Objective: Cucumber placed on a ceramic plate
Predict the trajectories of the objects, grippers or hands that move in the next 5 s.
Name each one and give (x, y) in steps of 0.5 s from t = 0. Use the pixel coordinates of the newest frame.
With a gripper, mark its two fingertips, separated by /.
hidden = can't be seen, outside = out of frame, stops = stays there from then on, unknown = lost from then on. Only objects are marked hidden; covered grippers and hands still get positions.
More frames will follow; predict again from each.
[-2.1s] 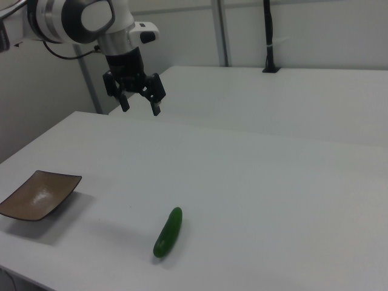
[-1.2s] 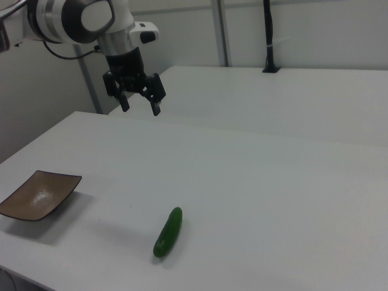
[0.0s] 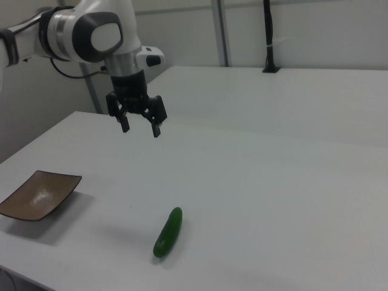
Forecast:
green cucumber: (169, 233) (169, 233) (169, 233) (169, 233) (169, 233) (169, 233) (170, 232) (171, 231) (171, 221) (161, 189) (134, 155)
gripper: (157, 136)/(128, 132) (161, 158)/(130, 156) (163, 187)/(131, 185) (170, 206)/(140, 205) (176, 219)/(147, 217) (180, 232)/(151, 231) (183, 240)/(155, 239) (179, 245)/(165, 245) (181, 236)/(167, 235) (174, 200)/(160, 199) (144, 164)/(129, 164)

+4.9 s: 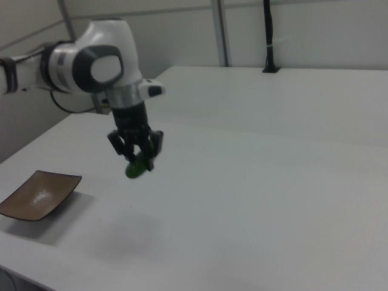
green cucumber: (144, 157) (105, 150) (67, 143) (35, 151) (36, 167) (37, 183) (39, 192) (40, 195) stops
gripper: (152, 171)/(137, 170) (118, 156)/(104, 156) (72, 154)/(59, 153) (37, 162)/(26, 161) (33, 183)/(23, 180) (36, 197)/(27, 195) (40, 201)/(27, 198) (44, 193)/(24, 188) (56, 156)/(38, 152) (78, 125)/(64, 119) (103, 116)/(87, 109)

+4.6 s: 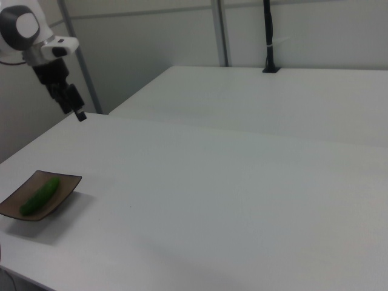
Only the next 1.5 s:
gripper: (83, 121)/(69, 114) (111, 115)/(93, 108) (134, 116)/(108, 110) (143, 118)/(115, 115)

